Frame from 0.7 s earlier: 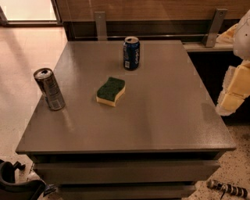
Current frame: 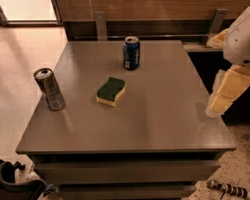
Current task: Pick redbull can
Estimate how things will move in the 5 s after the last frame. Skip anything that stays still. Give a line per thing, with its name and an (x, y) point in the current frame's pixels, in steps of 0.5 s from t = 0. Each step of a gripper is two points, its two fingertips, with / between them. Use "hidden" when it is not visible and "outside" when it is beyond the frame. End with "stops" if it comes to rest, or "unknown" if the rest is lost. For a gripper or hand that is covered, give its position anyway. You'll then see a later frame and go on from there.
robot gripper: (209, 113)/(208, 44) (171, 110)/(179, 47) (134, 106)/(151, 51) (122, 104)/(145, 52) (109, 106)/(133, 54) (92, 110)/(116, 56) (69, 113)/(95, 58) (51, 111)/(81, 62) (43, 110)/(76, 65) (37, 106)/(67, 68) (31, 97)/(49, 75)

